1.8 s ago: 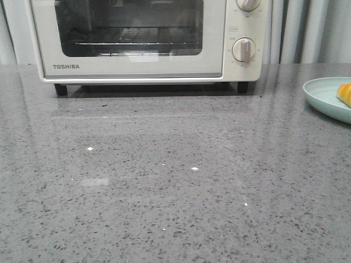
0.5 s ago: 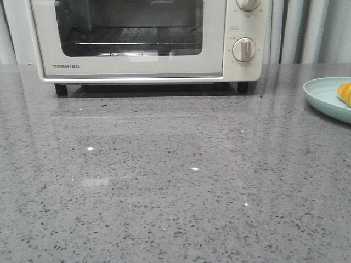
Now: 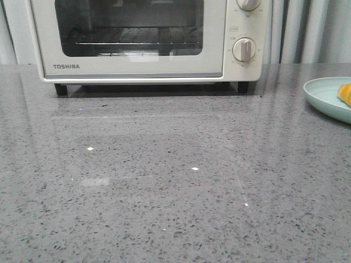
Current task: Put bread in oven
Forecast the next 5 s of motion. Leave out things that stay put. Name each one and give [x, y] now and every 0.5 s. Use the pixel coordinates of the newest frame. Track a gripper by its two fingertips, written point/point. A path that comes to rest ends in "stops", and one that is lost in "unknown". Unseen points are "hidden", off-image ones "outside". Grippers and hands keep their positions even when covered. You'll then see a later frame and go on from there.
oven door with glass window: [130, 33] [130, 33] [130, 33] [130, 33] [130, 33] [130, 33] [130, 33] [128, 34] [127, 42] [126, 77] [125, 98]

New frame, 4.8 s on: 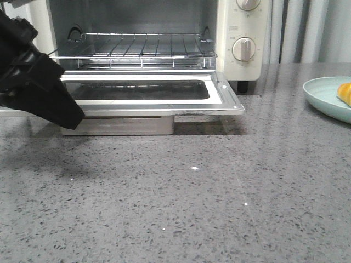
golden croissant: [347, 94] [347, 94] [347, 94] [347, 94] [347, 94] [347, 94] [347, 94] hidden hidden [161, 21] [141, 19]
right gripper: outside outside outside outside outside outside outside outside outside [180, 31]/[185, 23] [150, 24]/[159, 24]

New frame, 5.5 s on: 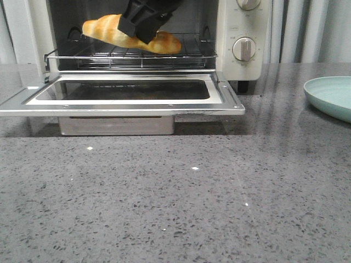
right gripper: [128, 35]/[146, 42] [124, 32]/[144, 42] [132, 50]/[146, 34] [128, 43]/[137, 28] [115, 15]/[126, 9] outside outside outside outside outside outside

